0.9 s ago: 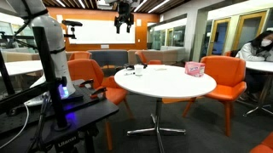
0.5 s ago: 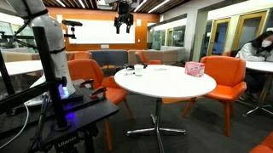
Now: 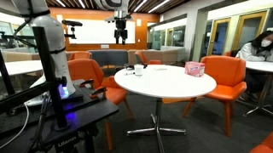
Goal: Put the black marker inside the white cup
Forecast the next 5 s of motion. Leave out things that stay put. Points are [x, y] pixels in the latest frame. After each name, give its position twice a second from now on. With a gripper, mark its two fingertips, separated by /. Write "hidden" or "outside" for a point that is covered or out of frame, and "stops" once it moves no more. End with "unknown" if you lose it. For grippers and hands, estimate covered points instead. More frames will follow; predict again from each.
black marker: [130, 74] [130, 74] [130, 74] [130, 74] [130, 74] [129, 74] [126, 68] [123, 59] [127, 55] [133, 60] [135, 63]
gripper: [124, 45]/[118, 44] [124, 58]/[119, 57] [127, 68]/[122, 66] [128, 71]/[125, 69] [129, 73]/[125, 72] [128, 75]/[126, 74] [126, 71]/[125, 71] [122, 59]/[121, 59] [126, 55]/[125, 55] [131, 60]/[130, 60] [134, 63]/[134, 62]

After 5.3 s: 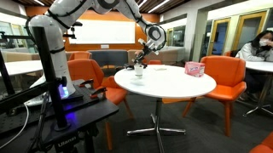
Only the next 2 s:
gripper: [135, 63]/[135, 62] [135, 64]/[135, 63] [136, 63]/[135, 60] [137, 56]/[132, 54] [139, 54]/[133, 53]

